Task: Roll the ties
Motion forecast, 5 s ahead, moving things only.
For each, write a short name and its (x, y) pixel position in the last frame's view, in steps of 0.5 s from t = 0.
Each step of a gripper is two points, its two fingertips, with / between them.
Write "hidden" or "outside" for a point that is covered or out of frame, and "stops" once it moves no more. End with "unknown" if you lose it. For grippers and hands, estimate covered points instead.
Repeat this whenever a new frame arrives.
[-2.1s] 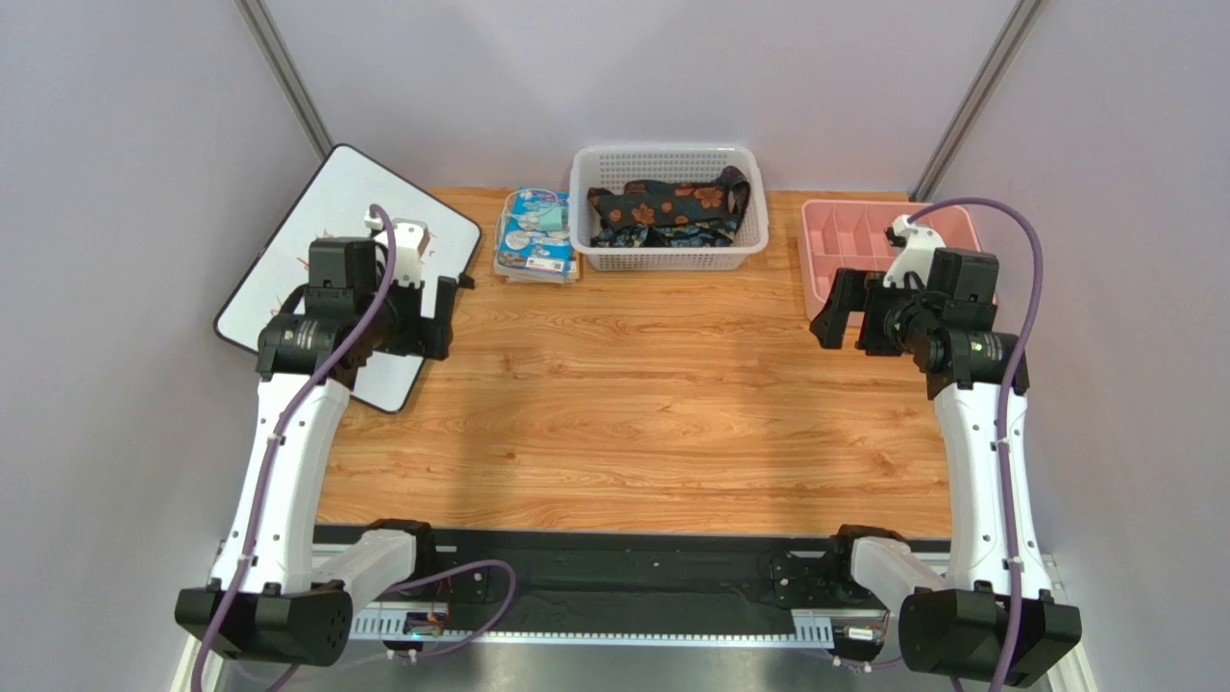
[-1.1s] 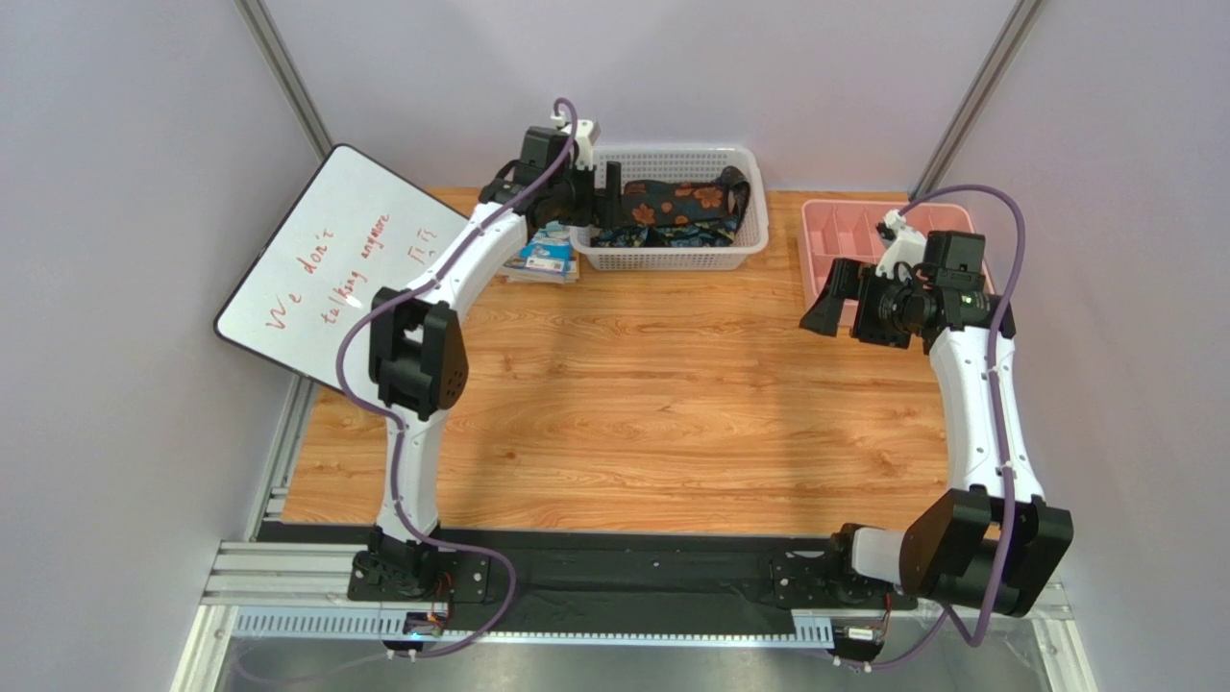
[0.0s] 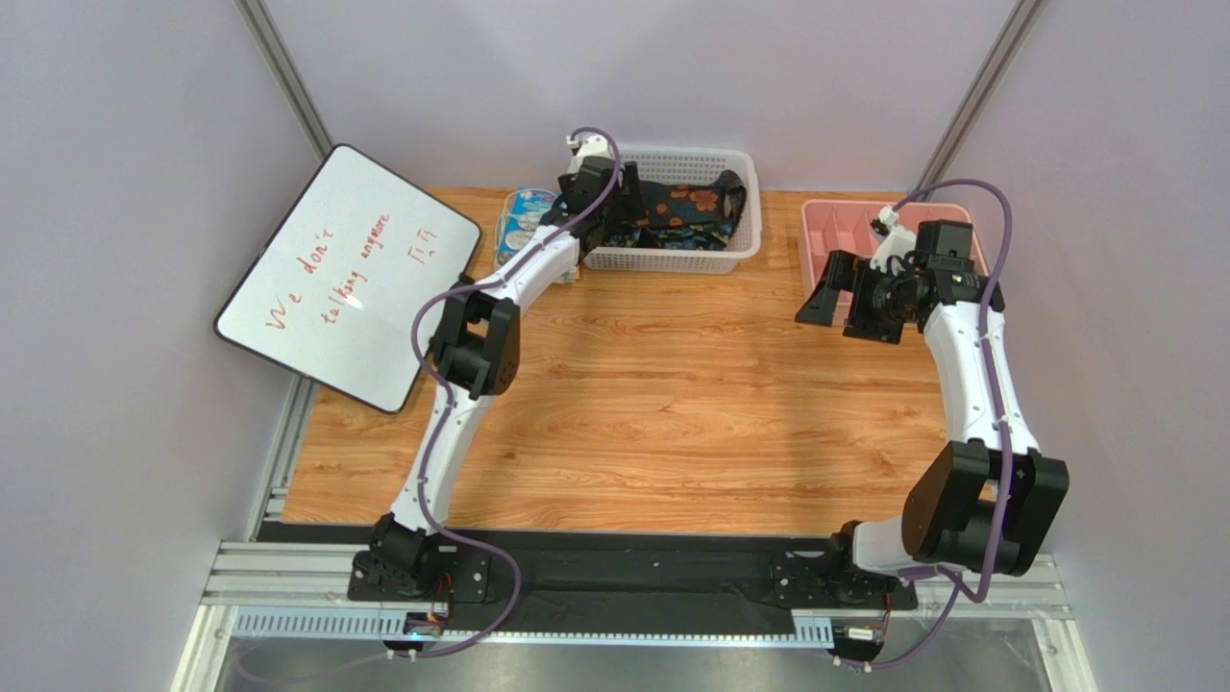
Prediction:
dark tie with orange flowers: (663, 204) (663, 204) (663, 201) (664, 188) (666, 144) (631, 122) (543, 186) (657, 348) (705, 386) stops
robot's left gripper: (595, 208)/(637, 200) (601, 215)/(642, 200) (608, 223)/(634, 211) (632, 182)/(632, 182) (660, 106)/(660, 106) (578, 40)/(578, 40) (452, 132)/(452, 132) (647, 379)/(647, 383) (721, 379)/(729, 424) (546, 265)/(579, 280) (575, 269)/(608, 276)
robot's right gripper: (798, 318)/(843, 331) (800, 311)/(846, 324) (804, 307)/(849, 322) (806, 301)/(851, 316) (808, 290)/(853, 304) (809, 270)/(853, 279) (804, 278)/(846, 285) (800, 286)/(841, 294) (804, 309)/(838, 318) (775, 399)/(804, 391) (767, 396)/(799, 392)

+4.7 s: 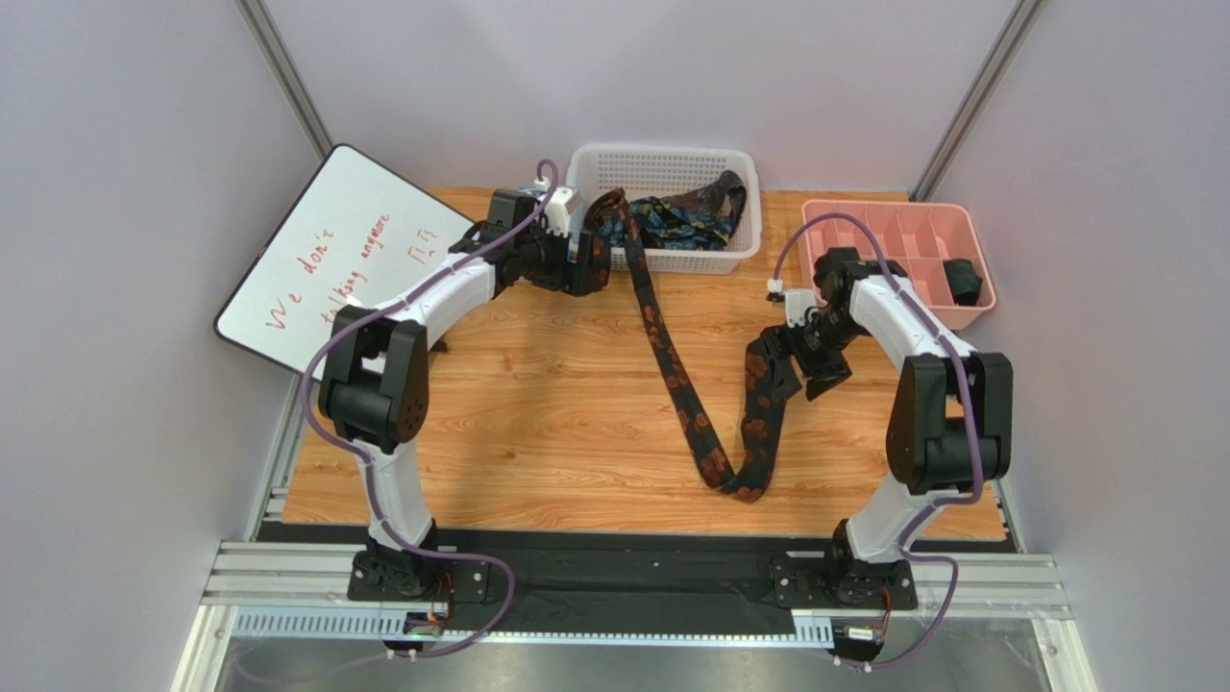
dark tie with orange flowers: (707, 384) (707, 384) (707, 384) (707, 384) (707, 384) (703, 379) (673, 346) (546, 346) (541, 402) (566, 411) (569, 411)
robot's left gripper: (566, 276)/(600, 285) (584, 262)/(609, 266) (593, 261)/(615, 264) (608, 266)/(616, 267) (613, 249)/(613, 249) (616, 219)/(616, 219) (547, 75)/(547, 75) outside (278, 64)/(278, 64) (263, 69)/(263, 69) (244, 73)/(244, 73)
robot's right gripper: (775, 405)/(806, 398) (755, 387)/(787, 386) (748, 393)/(769, 392) (760, 387)/(760, 387) (752, 370)/(770, 369) (736, 364)/(768, 360) (739, 337)/(739, 337) (812, 282)/(812, 282) (831, 368)/(832, 368) (888, 425)/(920, 414) (885, 415)/(917, 401)

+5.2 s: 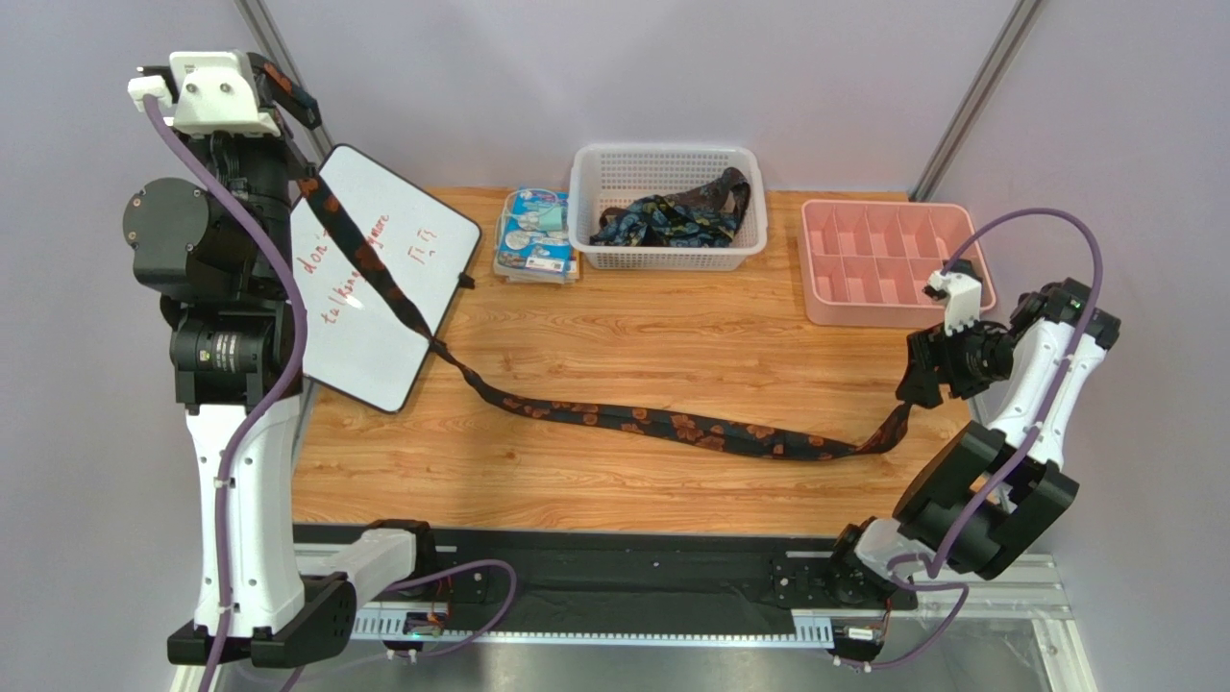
dark tie with orange flowers: (569, 411) (573, 411) (577, 411) (588, 413) (600, 414) (619, 409) (636, 405) (647, 409) stops
robot's left gripper: (257, 74)/(257, 74) (299, 101)/(299, 101) (305, 112)/(305, 112) (309, 114)/(309, 114) (325, 134)/(325, 134) (438, 220)/(438, 220) (624, 309)/(641, 322) (539, 365)/(551, 404) (676, 383)/(659, 425) (718, 429)/(690, 454) (695, 444)/(695, 444)
robot's right gripper: (897, 396)/(931, 380) (867, 458)/(877, 449) (895, 482)/(904, 475) (867, 448)/(872, 444) (867, 485)/(874, 479) (801, 446)/(807, 441) (785, 394)/(807, 388) (761, 406)/(776, 403) stops

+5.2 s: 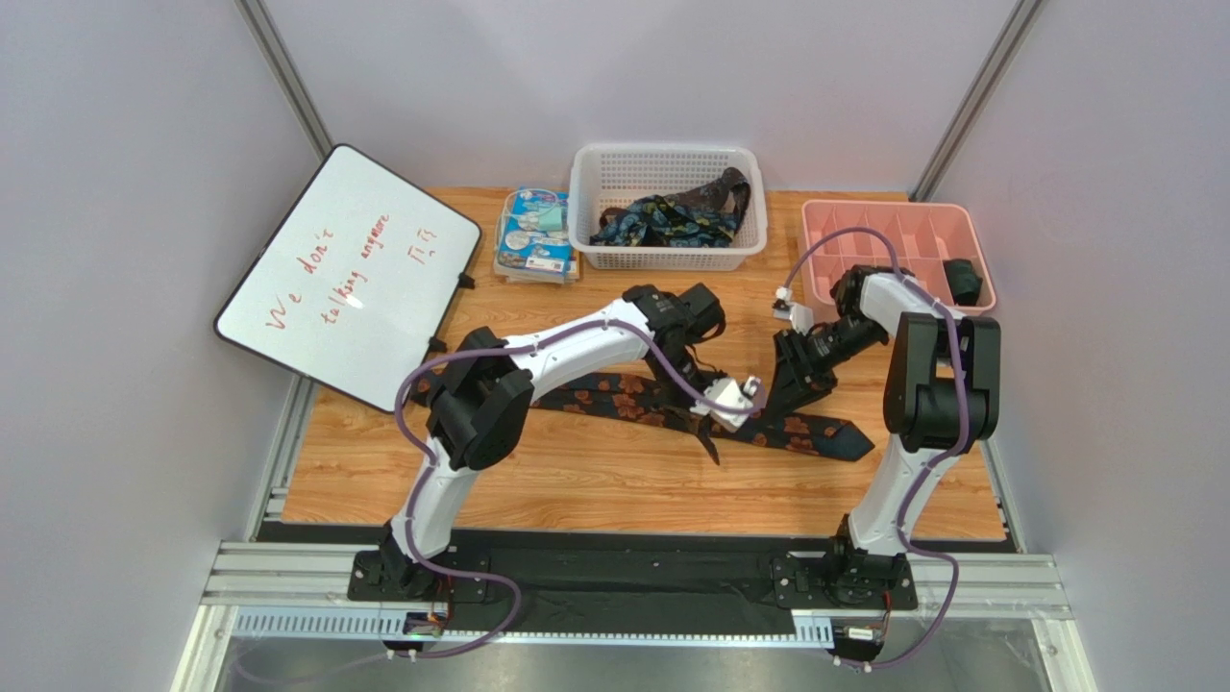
robot's left gripper: (696, 432)/(696, 432) (679, 427)/(679, 427) (667, 428)/(667, 428) (657, 422)/(657, 422) (667, 424)/(667, 424) (673, 426)/(673, 426) (685, 429)/(685, 429) (694, 425)/(694, 425) (697, 422)/(697, 422) (695, 424)/(695, 424) (682, 413)/(689, 412)
robot's right gripper: (768, 410)/(778, 412) (762, 412)/(771, 414) (755, 412)/(764, 414) (750, 417)/(754, 418) (747, 422)/(749, 423) (745, 424)/(746, 424) (742, 425)/(743, 425) (728, 412)/(736, 413) (722, 412)/(733, 414) stops

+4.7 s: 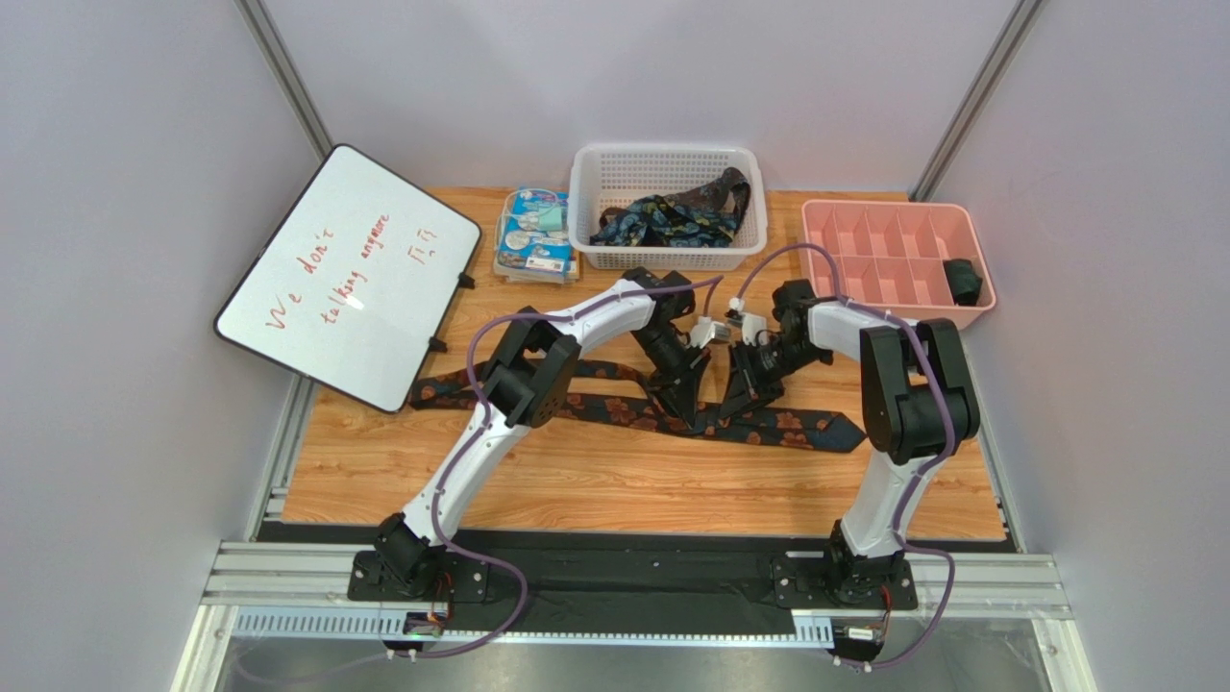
dark tie with orange flowers: (642, 409) (643, 407) (649, 407) (657, 408) (662, 406) stops
robot's left gripper: (694, 426)/(694, 426) (649, 366)/(663, 364) (522, 358)/(529, 376) (485, 383)/(487, 401) (485, 363)/(488, 393) (482, 374)/(482, 383) (483, 384)/(483, 386) (499, 374)/(501, 399) (491, 395)/(491, 395) (489, 411)/(489, 413) (510, 377)/(510, 419)
robot's right gripper: (721, 416)/(723, 416) (732, 408)/(732, 408) (758, 411)/(758, 411) (777, 415)/(777, 415) (786, 407)/(786, 407) (789, 407)/(789, 407) (802, 410)/(802, 410) (801, 414)/(801, 414) (802, 416)/(802, 416) (809, 418)/(809, 418) (804, 415)/(816, 418)

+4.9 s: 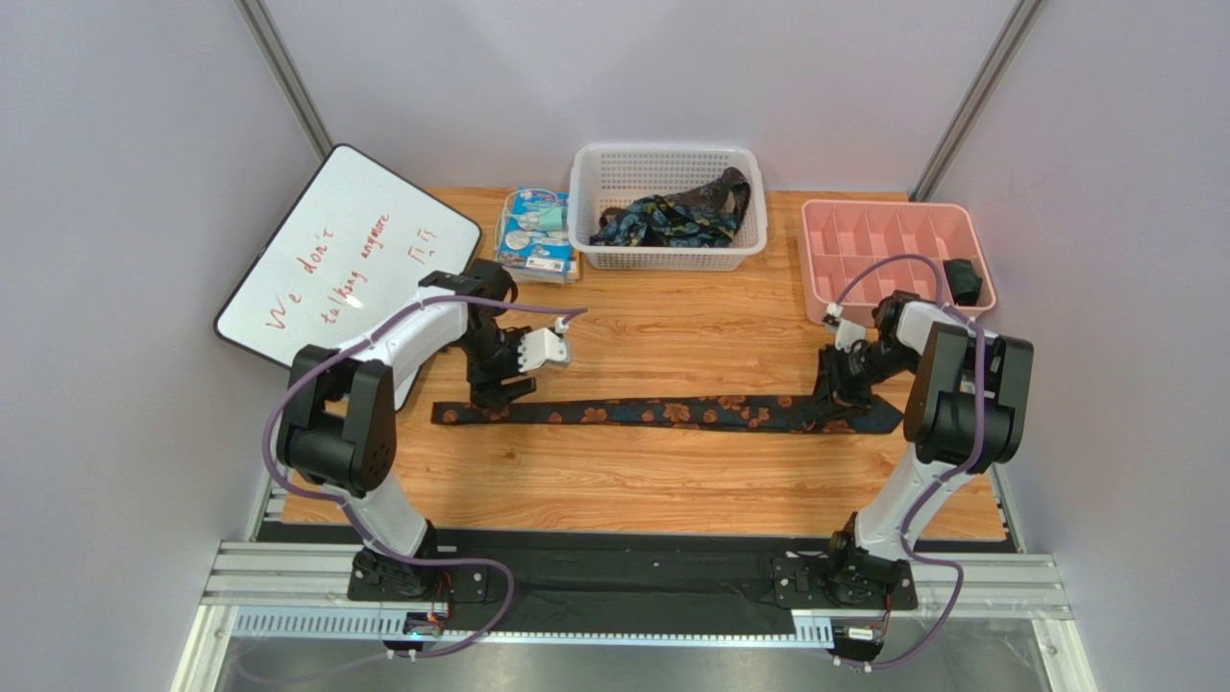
dark tie with orange flowers: (669, 411) (669, 411) (674, 411) (738, 421) (740, 421) (740, 421) (741, 421) (744, 421) stops
robot's left gripper: (500, 382)/(501, 413) (525, 373)/(531, 417) (484, 308)/(518, 348) (485, 326)/(522, 352) (485, 389)/(511, 392) (492, 400)/(508, 400) (498, 397)/(505, 396) (501, 391)/(507, 391) (524, 386)/(524, 386) (549, 402)/(549, 402) (545, 403)/(545, 403)
robot's right gripper: (806, 419)/(811, 420) (777, 401)/(809, 390) (766, 426)/(784, 412) (829, 436)/(844, 428) (731, 368)/(743, 360) (603, 385)/(603, 385) (541, 389)/(541, 389) (546, 397)/(546, 397) (546, 397)/(546, 397) (544, 398)/(544, 398) (560, 389)/(560, 389)

